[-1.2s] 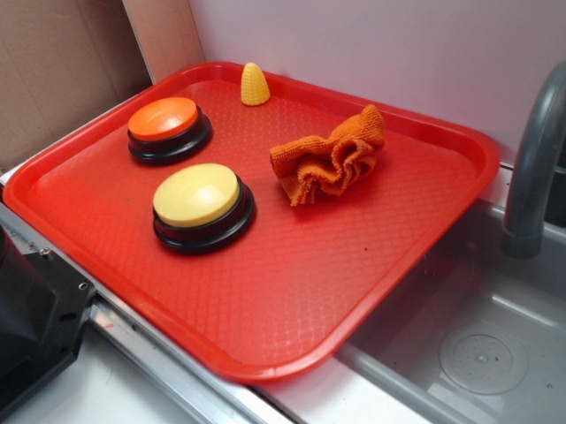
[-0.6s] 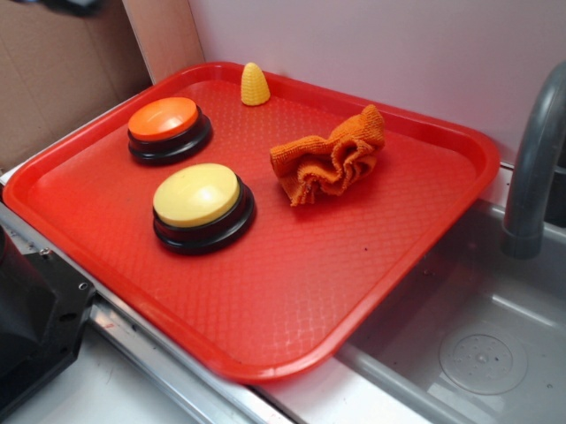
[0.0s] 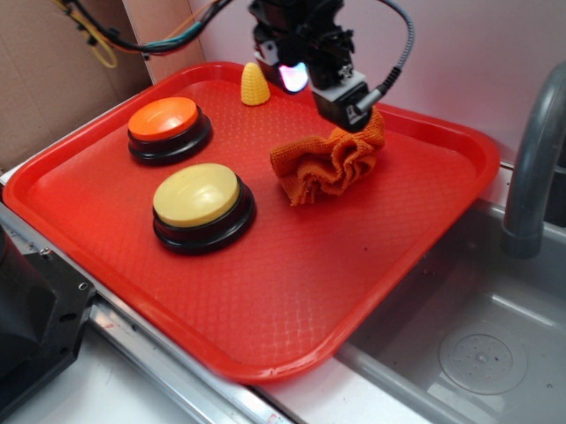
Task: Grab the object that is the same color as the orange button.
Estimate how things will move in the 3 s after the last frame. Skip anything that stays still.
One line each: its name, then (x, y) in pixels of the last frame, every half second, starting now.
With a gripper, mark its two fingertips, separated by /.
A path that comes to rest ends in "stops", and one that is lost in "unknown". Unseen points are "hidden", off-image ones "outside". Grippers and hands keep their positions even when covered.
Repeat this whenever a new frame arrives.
orange cloth: (329, 160) (325, 163) (307, 177) (228, 113) (156, 11) (107, 6) (78, 4)
yellow button with black base: (203, 208) (203, 208) (203, 208) (184, 218) stops
robot's right gripper: (296, 91)/(346, 116) (324, 144)/(364, 172) (300, 179)/(327, 197) (237, 121)/(258, 134) outside/(186, 3) outside outside

